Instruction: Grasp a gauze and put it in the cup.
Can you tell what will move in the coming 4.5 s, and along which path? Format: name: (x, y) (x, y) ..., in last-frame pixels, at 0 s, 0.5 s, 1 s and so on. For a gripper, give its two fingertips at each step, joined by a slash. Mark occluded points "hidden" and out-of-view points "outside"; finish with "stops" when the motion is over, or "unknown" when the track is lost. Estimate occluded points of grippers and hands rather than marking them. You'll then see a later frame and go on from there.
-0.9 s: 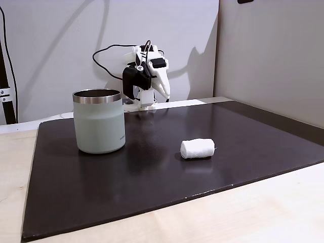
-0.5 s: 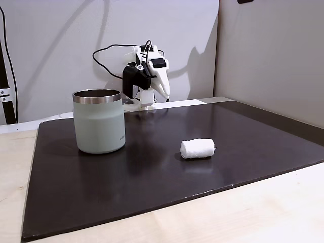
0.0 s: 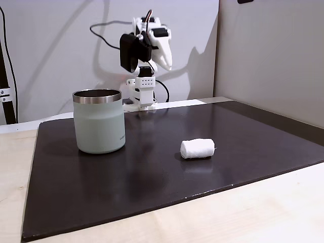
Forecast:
white gauze roll: (197, 148) (197, 148) (197, 148) (197, 148) (194, 146) (193, 127) (145, 51) (90, 35) (95, 73) (103, 86)
white robot gripper: (171, 66)/(170, 70) (188, 76)/(178, 91) (195, 114)/(183, 122) (202, 142)/(186, 144) (199, 146)/(188, 145) (196, 132)/(189, 129) (145, 55)/(145, 53) (86, 36)/(92, 36) (92, 76)/(96, 74) (101, 90)/(104, 87)

